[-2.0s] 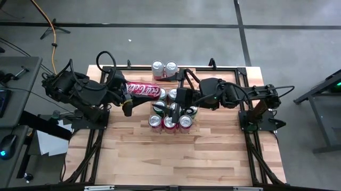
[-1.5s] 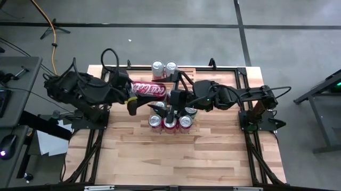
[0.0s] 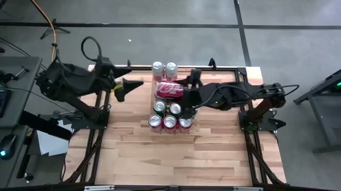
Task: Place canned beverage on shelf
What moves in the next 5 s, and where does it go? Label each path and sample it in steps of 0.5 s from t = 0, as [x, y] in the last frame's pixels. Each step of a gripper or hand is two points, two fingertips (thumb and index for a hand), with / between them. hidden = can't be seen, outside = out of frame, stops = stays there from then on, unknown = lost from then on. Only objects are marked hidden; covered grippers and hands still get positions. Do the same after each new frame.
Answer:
red Coca-Cola can: [172, 90] [180, 96] [169, 97] [162, 98] [160, 97] [161, 95] [162, 94] [162, 93] [157, 89] [151, 84] [155, 98]
robot's left gripper: [133, 70]/[141, 80] [148, 102]/[155, 111] [155, 93]/[156, 107] [162, 87]/[163, 102] [162, 81]/[164, 97] [161, 82]/[162, 93] [158, 84]/[160, 93] [158, 82]/[159, 91] [157, 78]/[159, 87] [146, 72]/[149, 80] [152, 88]/[152, 96]
robot's right gripper: [169, 96]/[172, 81] [185, 101]/[188, 88] [167, 103]/[168, 88] [160, 108]/[160, 94] [159, 107]/[160, 94] [160, 107]/[160, 93] [162, 105]/[163, 91] [162, 103]/[163, 90] [162, 101]/[162, 87] [169, 98]/[171, 80] [185, 96]/[185, 82]

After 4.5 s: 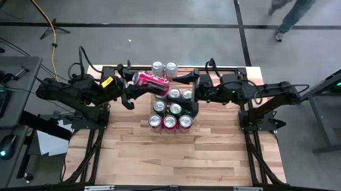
red Coca-Cola can: [151, 84] [155, 98] [160, 112] [165, 126] [154, 146] [157, 151] [163, 154] [167, 150] [170, 145] [189, 140] [204, 136]
hand on the right: outside outside outside [339, 104]/[335, 102] [340, 158]/[337, 162] outside outside outside outside outside outside
robot's left gripper: [146, 72]/[149, 80] [152, 88]/[152, 96] [168, 100]/[169, 111] [171, 115]/[168, 127] [159, 140]/[148, 151] [164, 143]/[153, 153] [173, 144]/[163, 155] [178, 136]/[168, 146] [180, 135]/[169, 146] [164, 110]/[149, 127] [151, 110]/[145, 127]
robot's right gripper: [169, 98]/[171, 80] [185, 96]/[185, 82] [174, 120]/[172, 105] [176, 128]/[169, 113] [180, 136]/[170, 120] [172, 147]/[159, 135] [177, 158]/[162, 147] [177, 160]/[162, 148] [175, 159]/[164, 150] [188, 160]/[176, 150] [205, 147]/[204, 134]

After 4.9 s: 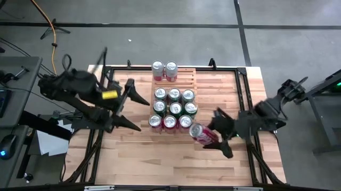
red Coca-Cola can: [204, 135] [205, 140] [202, 127] [199, 126] [197, 125] [197, 125] [197, 125] [197, 125] [196, 123] stops
robot's left gripper: [150, 105]/[143, 123] [150, 111]/[145, 125] [150, 104]/[146, 117] [149, 100]/[147, 113] [150, 101]/[149, 113] stops
robot's right gripper: [202, 146]/[199, 133] [201, 149]/[202, 138] [196, 134]/[198, 124] [192, 131]/[195, 121] [191, 132]/[194, 121] [191, 132]/[194, 121] [191, 132]/[194, 121] [191, 132]/[194, 120] [190, 130]/[192, 118] [190, 129]/[192, 118] [188, 127]/[192, 116]

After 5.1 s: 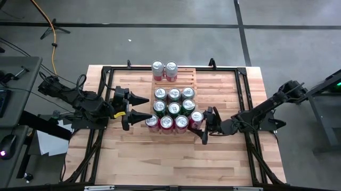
robot's right gripper: [188, 128]/[191, 117] [188, 129]/[190, 118] [188, 129]/[190, 118] [188, 130]/[190, 119] [188, 132]/[190, 117] [190, 130]/[193, 116] [197, 133]/[197, 118] [204, 130]/[203, 116] [214, 128]/[210, 116] [212, 130]/[210, 121] [212, 143]/[210, 138]

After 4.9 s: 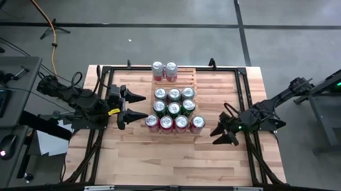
robot's left gripper: [146, 99]/[147, 111] [146, 99]/[147, 112] [146, 100]/[147, 112] [146, 100]/[147, 112] [145, 100]/[146, 112] [140, 99]/[141, 106] [131, 96]/[131, 96] [124, 99]/[124, 99] [129, 103]/[129, 103] [131, 106]/[131, 106] [132, 106]/[131, 106]
robot's right gripper: [213, 143]/[210, 135] [207, 133]/[207, 132] [204, 128]/[204, 128] [203, 127]/[203, 127] [203, 128]/[203, 128] [209, 121]/[209, 121] [207, 110]/[207, 110] [207, 110]/[207, 110] [207, 110]/[207, 110] [211, 109]/[211, 109] [222, 96]/[222, 96]

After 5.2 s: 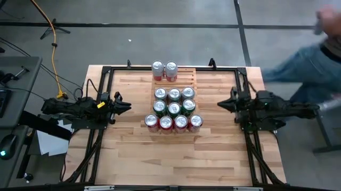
robot's left gripper: [132, 106]/[131, 106] [131, 105]/[131, 106] [131, 105]/[131, 106] [132, 106]/[132, 106] [132, 108]/[132, 108] [134, 116]/[134, 116] stops
robot's right gripper: [217, 103]/[217, 103] [213, 110]/[213, 110] stops

